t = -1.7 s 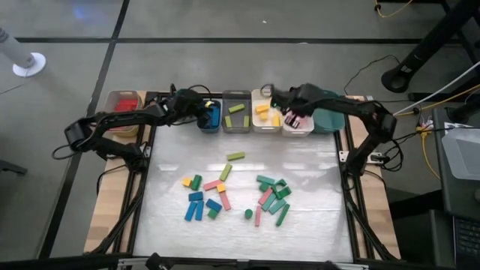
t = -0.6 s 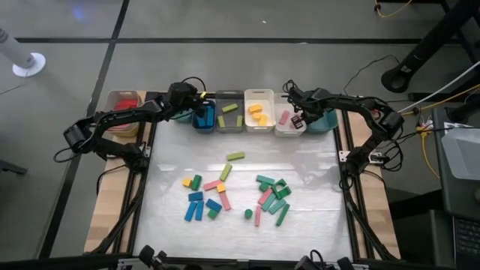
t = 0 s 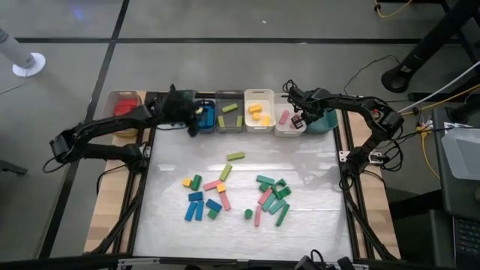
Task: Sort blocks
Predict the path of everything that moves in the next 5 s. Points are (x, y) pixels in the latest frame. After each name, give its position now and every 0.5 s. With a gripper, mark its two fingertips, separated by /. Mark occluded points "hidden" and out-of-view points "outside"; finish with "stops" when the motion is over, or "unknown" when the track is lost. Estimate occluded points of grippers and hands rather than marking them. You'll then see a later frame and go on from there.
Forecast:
green block: (196, 182) (196, 182) (196, 182) (196, 182) (196, 182) (196, 182) hidden hidden hidden (249, 132) (249, 132)
robot's left gripper: (199, 115)/(202, 120) (191, 147)/(194, 153) (192, 164)/(195, 169) (194, 174)/(198, 179) (195, 176)/(199, 181) (197, 176)/(201, 180) (213, 163)/(215, 167) (241, 130)/(243, 135) (249, 122)/(250, 127) (251, 129)/(252, 135) (251, 129)/(252, 135)
robot's right gripper: (310, 121)/(313, 120) (310, 121)/(316, 118) (310, 115)/(316, 111) (301, 106)/(307, 102) (281, 116)/(286, 110) (271, 127)/(275, 120) (265, 135)/(268, 128) (269, 132)/(273, 125) (258, 135)/(260, 128) (246, 140)/(247, 132) (246, 144)/(246, 136)

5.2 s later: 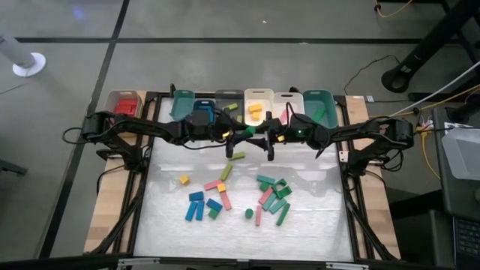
green block: (249, 132) (250, 133) (252, 133) hidden hidden hidden hidden (316, 103) stops
robot's left gripper: (252, 129)/(252, 135) (253, 129)/(253, 135) (256, 130)/(257, 136) (256, 131)/(257, 138) (256, 130)/(257, 141) (252, 138)/(252, 147) (252, 146)/(252, 155) (258, 158)/(255, 167) (263, 174)/(260, 182) (265, 175)/(262, 183) (263, 170)/(262, 173)
robot's right gripper: (246, 140)/(246, 132) (246, 139)/(246, 131) (245, 141)/(244, 133) (245, 140)/(245, 134) (263, 121)/(266, 116) (307, 106)/(312, 102) (316, 106)/(323, 102) (314, 105)/(322, 101) (311, 106)/(319, 103) (309, 108)/(316, 104) (295, 116)/(301, 111)

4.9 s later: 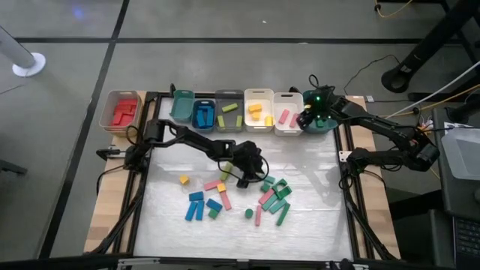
teal block: (265, 178) (258, 144) (209, 118) hidden hidden hidden hidden hidden (180, 110) stops
green arch block: (279, 184) (279, 184) (279, 184) (279, 184) (279, 184) (280, 186) (283, 182) (286, 174) hidden (320, 116) (324, 116)
robot's left gripper: (263, 174)/(262, 177) (254, 142)/(253, 146) (199, 109)/(201, 112) (180, 103)/(183, 106) (178, 104)/(183, 109) (181, 106)/(186, 111) (193, 107)/(196, 111) (205, 112)/(206, 115) (212, 127)/(213, 130) (217, 138)/(218, 141) (219, 161)/(220, 164)
robot's right gripper: (299, 115)/(306, 110) (279, 134)/(280, 126) (278, 153)/(278, 144) (281, 167)/(279, 158) (282, 180)/(279, 172) (280, 187)/(277, 179) (275, 178)/(274, 174) (282, 155)/(281, 150) (303, 123)/(304, 118) (324, 114)/(326, 109) (321, 112)/(325, 106)

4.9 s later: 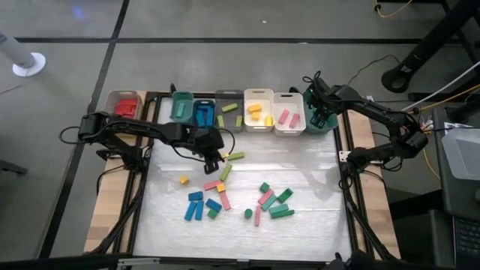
yellow cube: (221, 187) (221, 187) hidden hidden (242, 155) (252, 124) (255, 116) (255, 117) (255, 118) stops
robot's left gripper: (219, 155)/(220, 158) (220, 173)/(221, 180) (222, 185)/(223, 194) (223, 185)/(224, 190) (234, 170)/(234, 175) (255, 116)/(257, 122) (254, 106)/(256, 112) (254, 106)/(258, 114) (255, 111)/(258, 120) stops
robot's right gripper: (322, 113)/(326, 107) (318, 114)/(322, 107) (315, 116)/(319, 110) (312, 118)/(315, 112) (294, 130)/(296, 123) (284, 152)/(286, 144) (270, 170)/(272, 163) (264, 185)/(267, 178) (264, 190)/(266, 183) stops

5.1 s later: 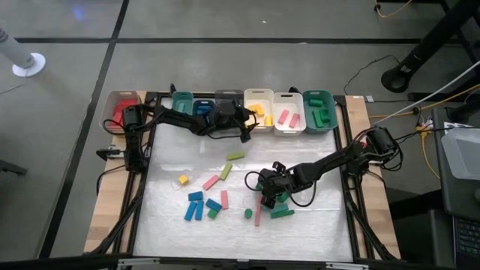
robot's left gripper: (256, 114)/(259, 123) (258, 117)/(260, 127) (258, 115)/(261, 125) (258, 115)/(261, 125) (258, 118)/(261, 127) (246, 113)/(248, 124) (222, 130)/(224, 140) (223, 139)/(225, 149) (226, 153)/(228, 162) (227, 165)/(230, 173) (225, 165)/(228, 171)
robot's right gripper: (261, 191)/(264, 183) (260, 188)/(263, 180) (261, 185)/(262, 177) (261, 183)/(261, 175) (259, 183)/(260, 176) (265, 168)/(266, 162) (289, 127)/(290, 121) (316, 105)/(319, 99) (318, 105)/(324, 99) (312, 106)/(319, 99) (305, 111)/(312, 104)

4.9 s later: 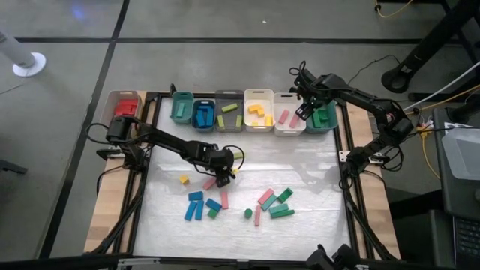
lime block: hidden hidden (234, 130) (232, 117) stops
robot's left gripper: (225, 165)/(228, 173) (231, 158)/(232, 161) (234, 121)/(235, 124) (227, 107)/(230, 113) (227, 107)/(231, 113) (227, 108)/(231, 114) (229, 110)/(232, 117) (230, 111)/(234, 118) (237, 125)/(238, 133) (241, 141)/(241, 150) (242, 166)/(239, 174)
robot's right gripper: (308, 110)/(315, 103) (285, 123)/(290, 114) (278, 151)/(278, 140) (288, 178)/(286, 167) (291, 196)/(288, 185) (290, 197)/(287, 187) (289, 196)/(286, 187) (282, 181)/(280, 174) (304, 134)/(303, 128) (321, 116)/(322, 109) (317, 112)/(320, 106)

